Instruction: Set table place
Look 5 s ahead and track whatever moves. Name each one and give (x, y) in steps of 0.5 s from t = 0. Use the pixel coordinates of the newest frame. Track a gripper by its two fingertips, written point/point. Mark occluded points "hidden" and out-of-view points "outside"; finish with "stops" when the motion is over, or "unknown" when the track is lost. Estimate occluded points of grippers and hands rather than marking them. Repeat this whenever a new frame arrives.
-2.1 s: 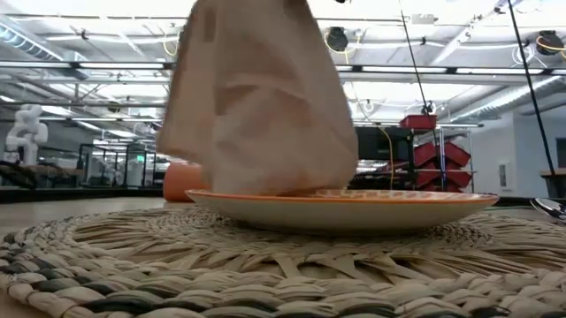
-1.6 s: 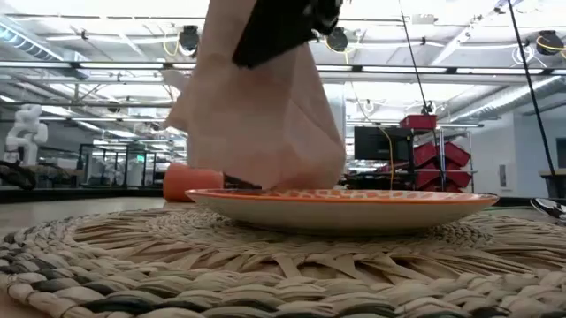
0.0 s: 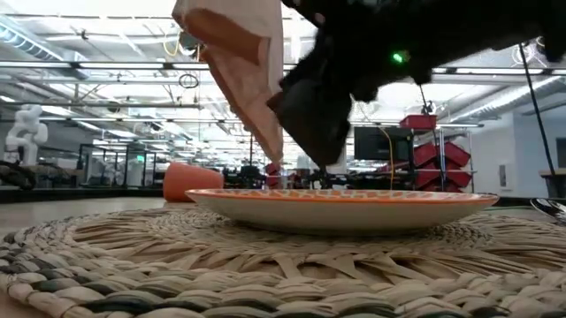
pink cloth napkin: (241, 53) (250, 54) (272, 50) (299, 43) (322, 36) (316, 24) (309, 12) (309, 19) (321, 61) (333, 104) (337, 137)
right gripper: (267, 103)/(324, 167) (243, 61)/(295, 118) (231, 45)/(278, 99) (222, 38)/(265, 91) (215, 32)/(254, 84) outside outside outside outside outside (370, 59)/(380, 72)

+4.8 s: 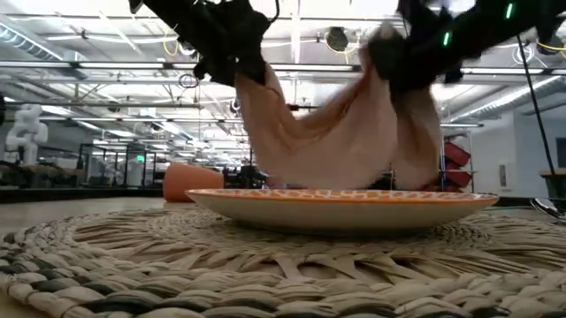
pink cloth napkin: (341, 133) (329, 147) (318, 162) (318, 173) (325, 181) (327, 184) (327, 184) (328, 185) (328, 184) (323, 183) (298, 171)
orange and white patterned plate: (341, 210) (341, 210) (341, 210) (341, 210) (341, 210) (341, 210) (341, 210) (328, 185) (330, 191) (336, 209) (336, 212)
left gripper: (262, 86)/(265, 83) (260, 94)/(264, 91) (258, 103)/(262, 100) (249, 110)/(255, 104) (235, 116)/(243, 106) (223, 136)/(229, 128) (207, 173)/(230, 167) (215, 194)/(248, 180) (222, 199)/(260, 182) (214, 188)/(238, 176) (211, 134)/(220, 128)
right gripper: (371, 46)/(380, 60) (368, 85)/(378, 96) (365, 123)/(376, 132) (374, 152)/(385, 159) (393, 175)/(402, 179) (388, 178)/(395, 183) (373, 168)/(379, 175) (368, 161)/(374, 168) (364, 154)/(369, 163) (361, 153)/(366, 160) (348, 135)/(352, 140)

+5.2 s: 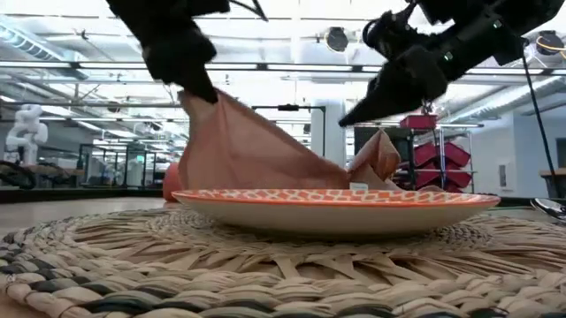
pink cloth napkin: (283, 163) (293, 143) (304, 129) (305, 124) (305, 119) (303, 108) (304, 99) (308, 99) (306, 97) (315, 93) (318, 81)
left gripper: (212, 103)/(218, 100) (240, 42)/(246, 38) outside outside outside outside outside outside outside outside outside
right gripper: (339, 122)/(342, 126) (315, 95)/(318, 102) (286, 108)/(290, 115) (290, 116)/(297, 126) (313, 117)/(323, 132) (326, 108)/(335, 119) (337, 84)/(342, 89) (352, 58)/(357, 63) (353, 42)/(357, 47) outside outside

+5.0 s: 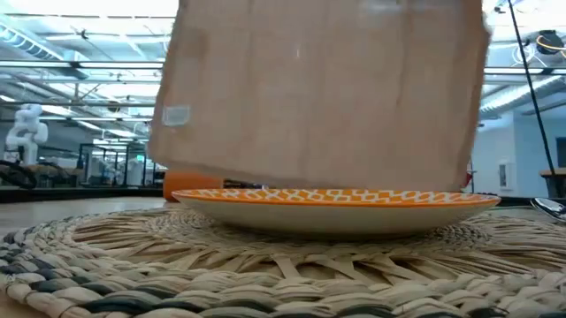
pink cloth napkin: (318, 81) (357, 83) (343, 78) (358, 79) (368, 77) (368, 91) (365, 118) (361, 146) (357, 169) (354, 174) (351, 179)
right gripper: outside outside outside outside outside outside outside outside (416, 149)/(421, 149) (416, 154)/(422, 154) (416, 160)/(422, 159)

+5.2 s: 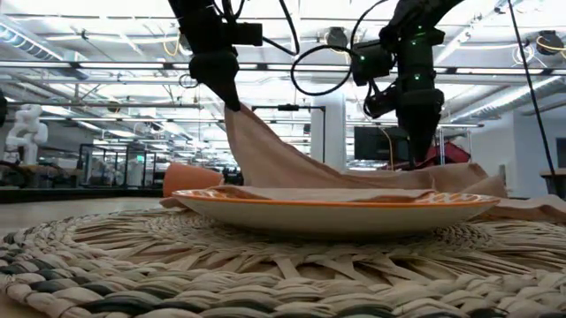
pink cloth napkin: (349, 181) (349, 181) (349, 182) (347, 184) (347, 185) (347, 185) (347, 184) (348, 182) (350, 175) (356, 152) (352, 148)
left gripper: (234, 111)/(240, 110) (233, 113)/(239, 111) (231, 114)/(236, 112) (229, 115)/(234, 113) (229, 115)/(234, 113) (229, 115)/(234, 113) (230, 115)/(235, 113) (230, 114)/(236, 112) (231, 114)/(236, 112) (233, 72)/(239, 71) (231, 81)/(235, 79)
right gripper: (417, 163)/(423, 162) (432, 178)/(438, 178) (432, 185)/(439, 185) (428, 178)/(439, 176) (438, 185)/(447, 184) (438, 191)/(444, 191) (433, 187)/(439, 187) (433, 182)/(439, 182) (435, 159)/(440, 159) (443, 90)/(448, 90) (440, 87)/(445, 87)

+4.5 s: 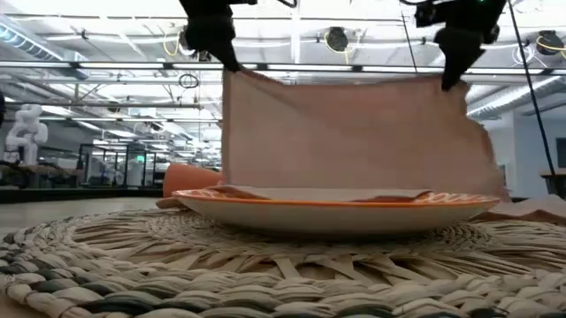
pink cloth napkin: (356, 152) (352, 148) (363, 150) (371, 155) (371, 168) (371, 181) (367, 189) (363, 197) stops
left gripper: (233, 72)/(239, 71) (231, 81)/(235, 79) (220, 82)/(225, 80) (210, 88)/(216, 86) (207, 118)/(214, 116) (203, 148)/(211, 146) (187, 150)/(199, 148) (170, 151)/(187, 149) stops
right gripper: (443, 90)/(448, 90) (440, 87)/(445, 87) (477, 107)/(484, 107) (512, 127)/(519, 127) (531, 142)/(540, 142) (551, 156)/(561, 157) (552, 154)/(563, 155) (553, 152)/(564, 153) (552, 152)/(564, 153) (548, 152)/(561, 152) (544, 151)/(557, 151)

